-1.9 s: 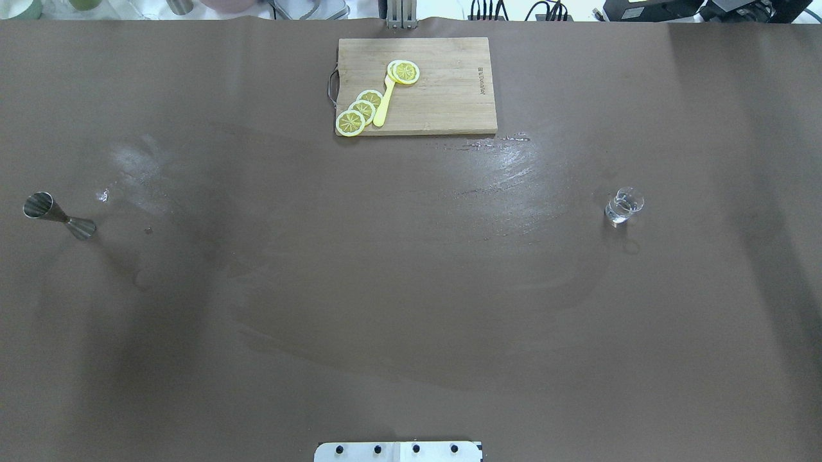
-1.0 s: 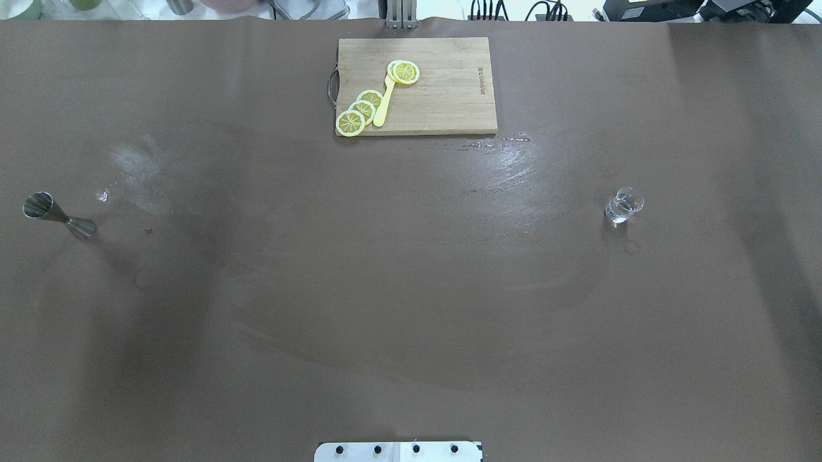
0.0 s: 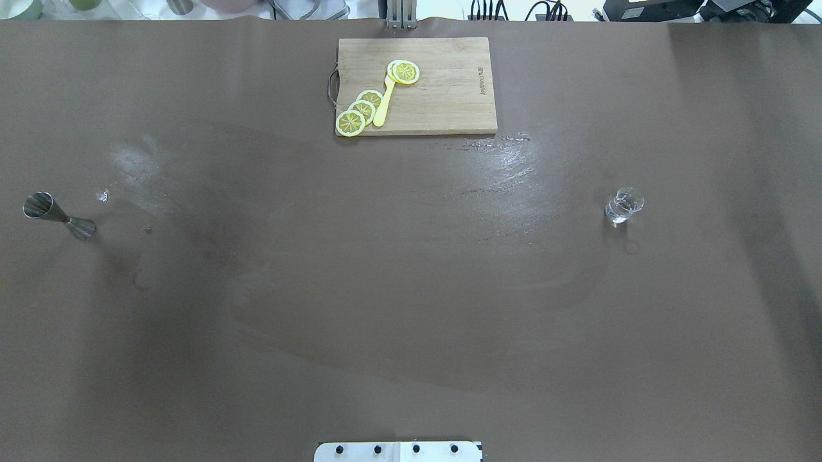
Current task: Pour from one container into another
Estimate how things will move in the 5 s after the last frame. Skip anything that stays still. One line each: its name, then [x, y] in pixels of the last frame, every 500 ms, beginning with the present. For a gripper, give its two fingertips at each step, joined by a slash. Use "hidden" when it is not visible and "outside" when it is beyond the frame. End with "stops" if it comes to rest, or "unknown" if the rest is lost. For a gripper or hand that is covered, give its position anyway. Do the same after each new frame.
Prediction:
robot's left gripper: outside outside outside outside outside outside/[1, 189] outside/[18, 191] outside/[35, 207] [8, 218]/[58, 233] outside/[45, 228] [17, 222]/[63, 231]
robot's right gripper: outside outside outside outside [809, 135]/outside [750, 131]/[792, 120] [681, 149]/[711, 127] [679, 185]/[699, 155] [688, 216]/[697, 174] [692, 229]/[695, 183] [668, 241]/[667, 196]

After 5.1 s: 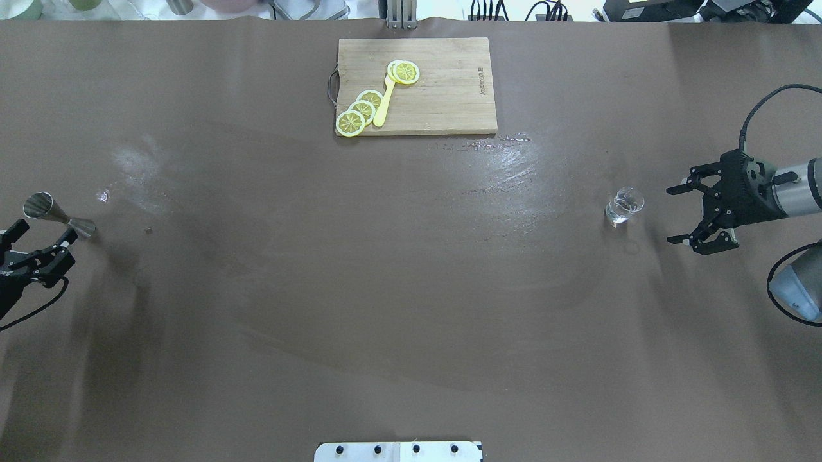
steel jigger: [59, 216] [59, 216] [59, 216] [59, 216] [59, 216] [59, 216] [59, 216] [59, 215] [68, 209] [113, 197] [231, 171]
small clear glass cup: [624, 205] [624, 205] [624, 205] [624, 205] [624, 205] [624, 204] [624, 203] [631, 190] [641, 163] [638, 132] [642, 89]
robot's left gripper: [23, 225]/[69, 234] [33, 231]/[79, 240] [35, 230]/[78, 235] [27, 227]/[70, 228] [26, 226]/[70, 224] [34, 222]/[78, 220] [37, 216]/[76, 214] [50, 213]/[74, 211] [65, 208]/[76, 207] [117, 191]/[128, 191] [244, 171]/[255, 172]
robot's right gripper: [667, 239]/[665, 195] [659, 227]/[658, 184] [641, 228]/[638, 187] [634, 229]/[630, 188] [623, 224]/[619, 184] [619, 222]/[615, 187] [616, 220]/[614, 192] [621, 206]/[619, 184] [632, 179]/[631, 157] [625, 149]/[624, 125] [626, 105]/[628, 78]

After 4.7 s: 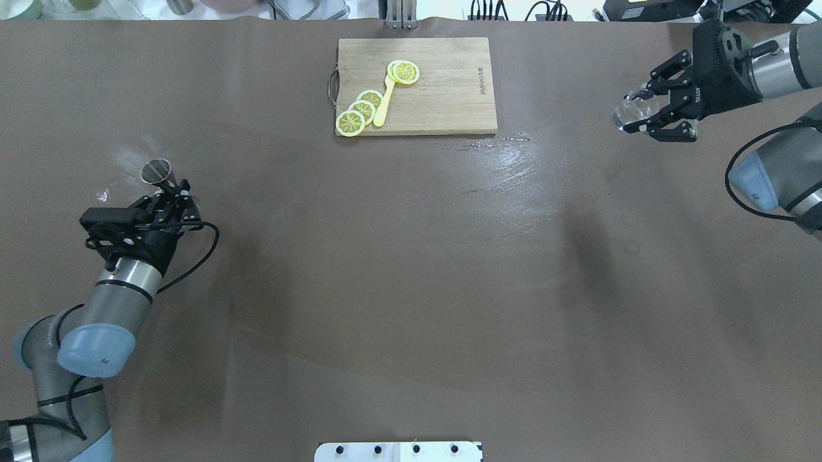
steel jigger: [168, 187] [281, 158] [327, 160] [365, 165] [403, 170] [421, 182] [430, 200] [437, 211] [444, 213] [448, 213] [452, 213]
small clear glass cup: [635, 112] [648, 71] [633, 64] [613, 60] [594, 57] [553, 66] [514, 83] [494, 115] [494, 145] [507, 167] [519, 190]
robot's left gripper: [175, 183]/[186, 183] [287, 160]/[297, 162] [344, 155]/[354, 158] [382, 160]/[391, 164] [405, 168]/[414, 173] [425, 176]/[434, 183] [430, 204]/[439, 211] [434, 217]/[443, 224] [446, 212]/[455, 219] stops
robot's right gripper: [623, 128]/[623, 103] [632, 92]/[635, 63] [630, 81]/[632, 50] [603, 85]/[603, 53] [585, 82]/[582, 50] [550, 85]/[544, 55] [509, 109]/[501, 81] [493, 134]/[487, 107] [488, 186]/[484, 159] [510, 212]/[506, 184] [515, 216]/[512, 189]

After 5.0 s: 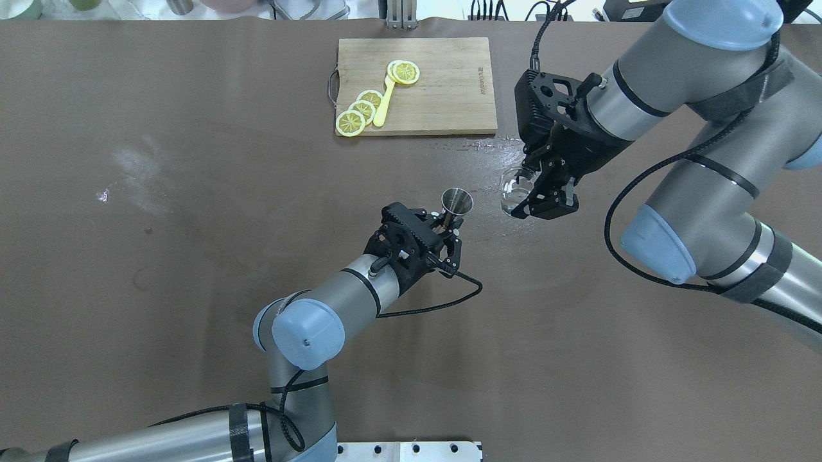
small clear glass cup: [519, 190] [508, 184] [496, 178] [489, 179] [489, 184] [489, 181] [479, 176] [475, 183] [473, 190] hidden hidden
robot's right gripper: [515, 216]/[512, 189] [512, 206]/[511, 180] [498, 200]/[499, 172] [492, 208]/[492, 180] [494, 212]/[494, 184] [497, 211]/[496, 183] [487, 204]/[486, 176] [486, 206]/[483, 179] [489, 217]/[484, 190] [497, 221]/[491, 194] [504, 217]/[497, 190]

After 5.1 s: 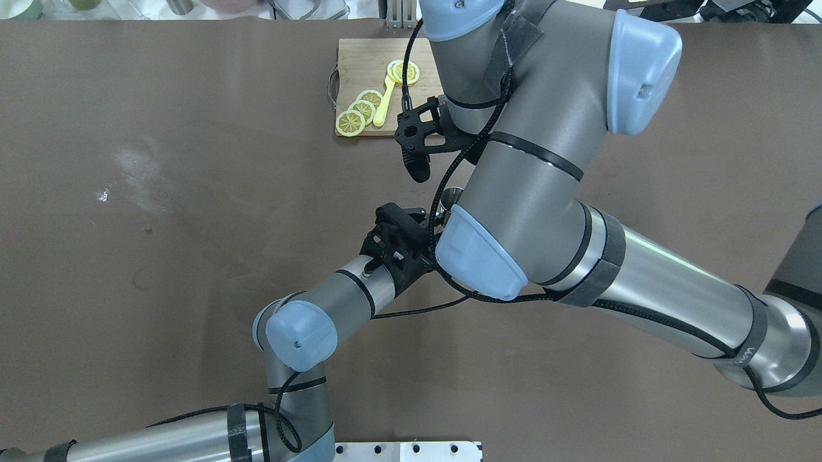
steel jigger: [451, 212] hidden hidden hidden hidden hidden hidden [451, 212] [442, 203] [387, 164] [308, 132]
small clear glass cup: hidden hidden hidden hidden hidden hidden hidden hidden [631, 123] [701, 110] [751, 100]
robot's left gripper: [452, 214]/[461, 221] [452, 213]/[461, 221] [453, 213]/[461, 221] [453, 213]/[462, 221] [452, 214]/[461, 221] [452, 214]/[461, 221] [452, 214]/[461, 221] [452, 214]/[461, 221] [448, 211]/[456, 219] [389, 157]/[397, 163] [313, 130]/[322, 136]
robot's right gripper: [506, 215]/[498, 188] [501, 208]/[492, 183] [498, 210]/[489, 185] [502, 210]/[492, 186] [500, 204]/[489, 182] [507, 200]/[495, 178] [519, 180]/[506, 158] [570, 162]/[556, 137] [639, 153]/[624, 123] [704, 138]/[689, 106] [749, 128]/[734, 95]

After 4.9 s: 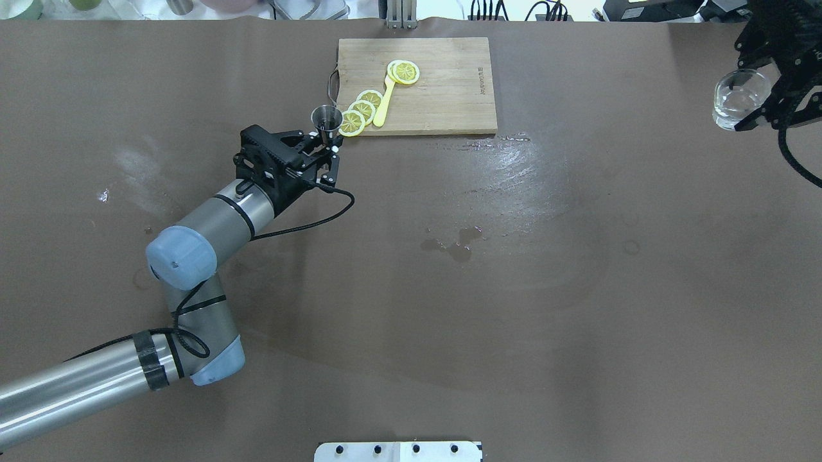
steel jigger: [329, 135] [256, 126] [175, 127] [78, 146] [33, 147] [14, 137] [7, 149] [5, 170] [3, 190] [4, 201] [5, 206]
small clear glass cup: [742, 100] [772, 100] [790, 104] [784, 117] [766, 121] [741, 121] [723, 116] [706, 110] [690, 105] [672, 116] [658, 137]
robot's left gripper: [333, 133]/[342, 139] [261, 115]/[270, 122] [179, 127]/[188, 133] [88, 143]/[96, 150] [17, 143]/[27, 148] [1, 125]/[13, 128] [13, 126]/[25, 128] [8, 135]/[21, 135] outside/[6, 174] outside outside
robot's right gripper: [736, 129]/[722, 96] [778, 127]/[765, 94] [783, 126]/[772, 96] [774, 137]/[763, 110] [757, 147]/[746, 122] [728, 141]/[717, 119] [717, 131]/[709, 110] [710, 122]/[706, 102] [687, 118]/[685, 98] [652, 133]/[652, 113] [648, 153]/[649, 132]

